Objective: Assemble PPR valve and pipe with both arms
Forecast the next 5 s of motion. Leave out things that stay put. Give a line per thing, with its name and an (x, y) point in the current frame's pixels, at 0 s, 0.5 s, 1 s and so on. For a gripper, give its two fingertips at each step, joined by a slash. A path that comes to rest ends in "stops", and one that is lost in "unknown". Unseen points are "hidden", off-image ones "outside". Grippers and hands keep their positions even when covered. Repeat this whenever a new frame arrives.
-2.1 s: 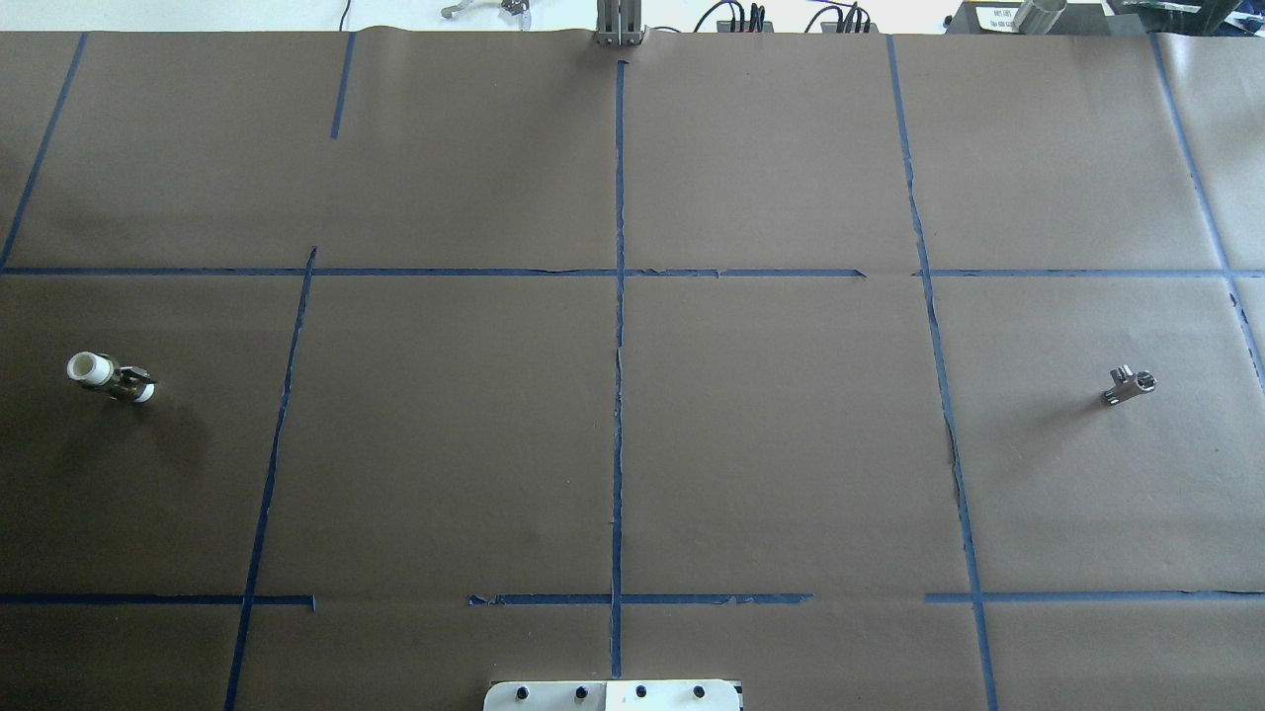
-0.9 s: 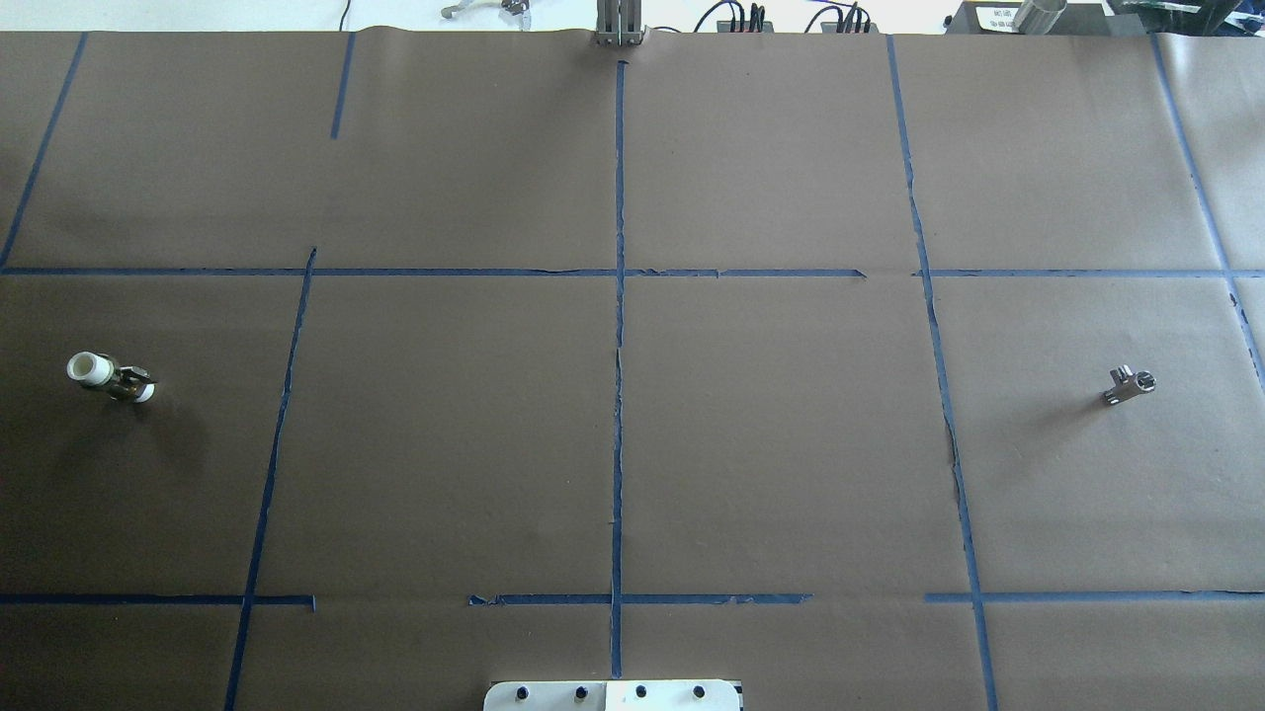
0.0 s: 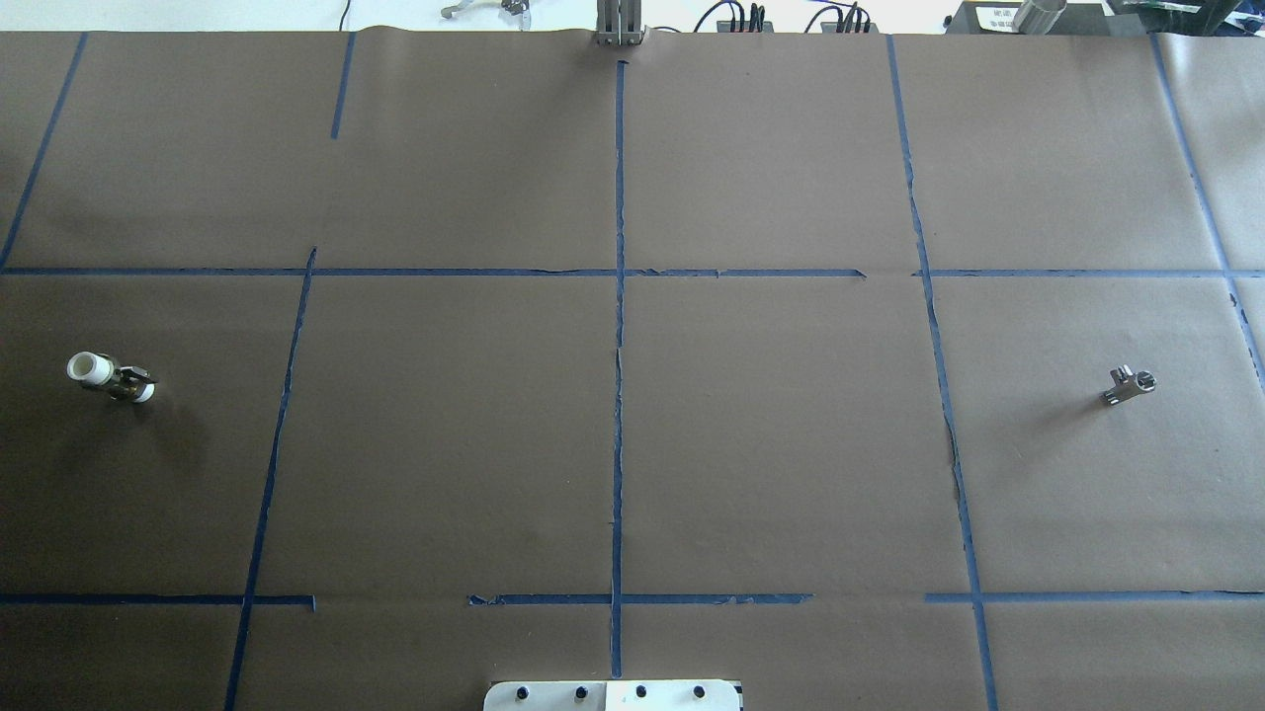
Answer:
white PPR valve with metal handle: (111, 377) (111, 377) (111, 377) (111, 377) (111, 377) (111, 377) (114, 379) (186, 357) (373, 376) (527, 429) (567, 415)
robot's left gripper: outside outside/(53, 365) (35, 360)/(99, 386) (55, 363)/(113, 389) (69, 352)/(118, 375) (82, 357)/(112, 372) (90, 357)/(114, 368) (158, 334)/(184, 342) (344, 355)/(373, 355) (500, 417)/(532, 413) (559, 397)/(591, 392)

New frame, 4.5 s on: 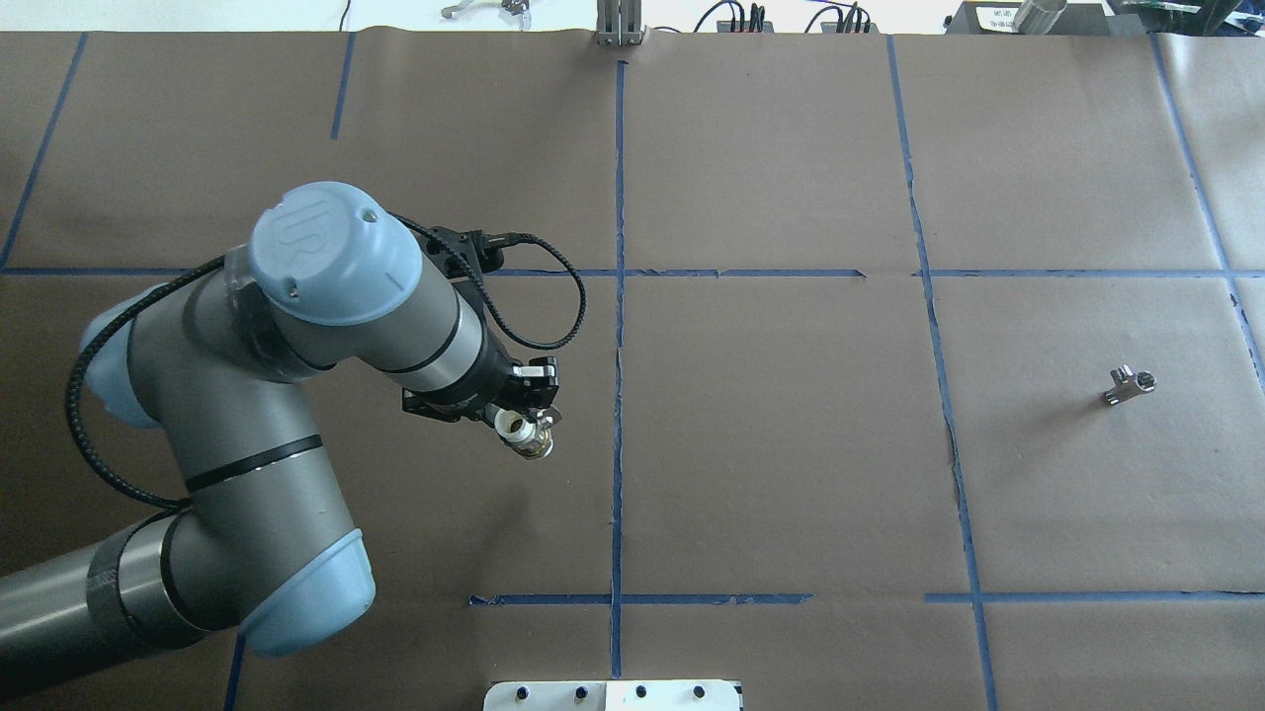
white PPR valve with metal handle: (524, 431) (564, 416) (604, 402) (612, 392) stops
robot's left gripper: (493, 414)/(525, 410) (556, 399)/(587, 394) (593, 389)/(623, 384) (598, 381)/(628, 377) (605, 378)/(634, 374) (606, 386)/(635, 381) (605, 386)/(634, 382) (599, 387)/(636, 382) (594, 383)/(649, 376) (577, 378)/(640, 368) (534, 381)/(600, 370)
robot's right gripper: outside outside outside outside outside outside outside outside outside outside (1200, 381)/outside

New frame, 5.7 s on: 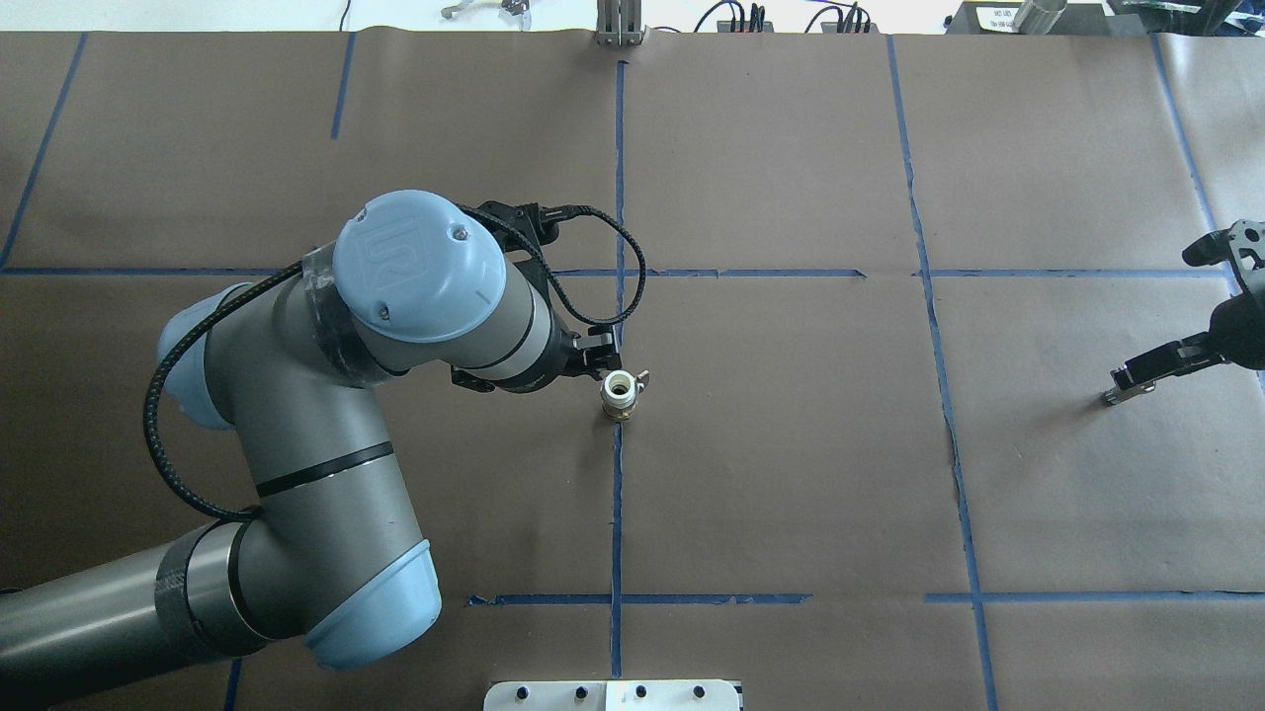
small chrome tee pipe fitting: (1129, 385) (1129, 385) (1110, 376) (1091, 366) (935, 362) (765, 359) (671, 361) (648, 367) (626, 374) stops
robot's left gripper: (530, 382)/(596, 371) (530, 381)/(595, 370) (530, 382)/(595, 371) (529, 382)/(595, 371) (498, 384)/(564, 374) (440, 394)/(505, 387) (425, 402)/(490, 396) stops
robot's right gripper: (1121, 380)/(1182, 365) (1109, 393)/(1168, 377) (1119, 393)/(1144, 386) (1087, 377)/(1107, 373) (888, 370)/(910, 375) (680, 357)/(706, 366) (605, 360)/(631, 371) (605, 374)/(630, 384) stops

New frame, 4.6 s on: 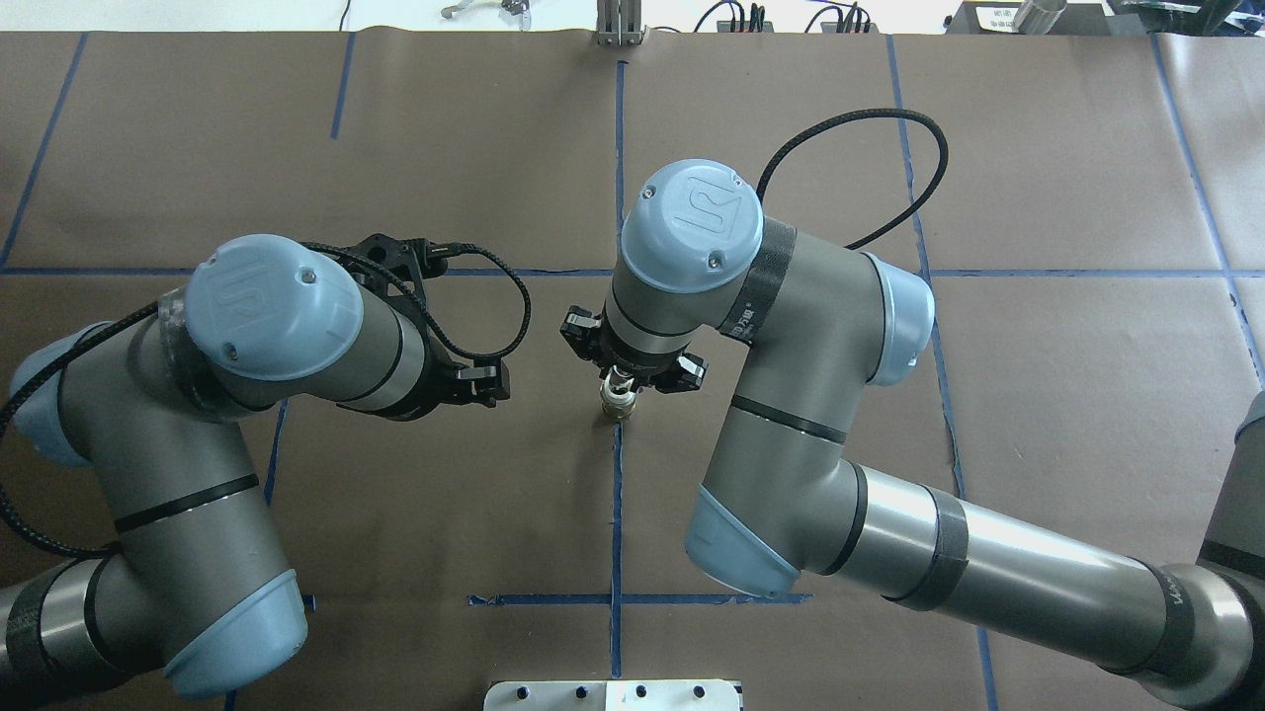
robot's left gripper: (424, 405)/(490, 398) (424, 405)/(490, 398) (424, 405)/(490, 398) (423, 405)/(490, 398) (406, 409)/(472, 403) (327, 416)/(393, 415) (157, 368)/(238, 377) outside/(49, 332) outside outside outside
robot's right gripper: (607, 375)/(632, 385) (607, 378)/(632, 388) (605, 377)/(636, 389) (583, 365)/(653, 393) (632, 349)/(711, 383) (805, 344)/(887, 372) (1015, 323)/(1100, 331) (1218, 310)/outside outside outside outside

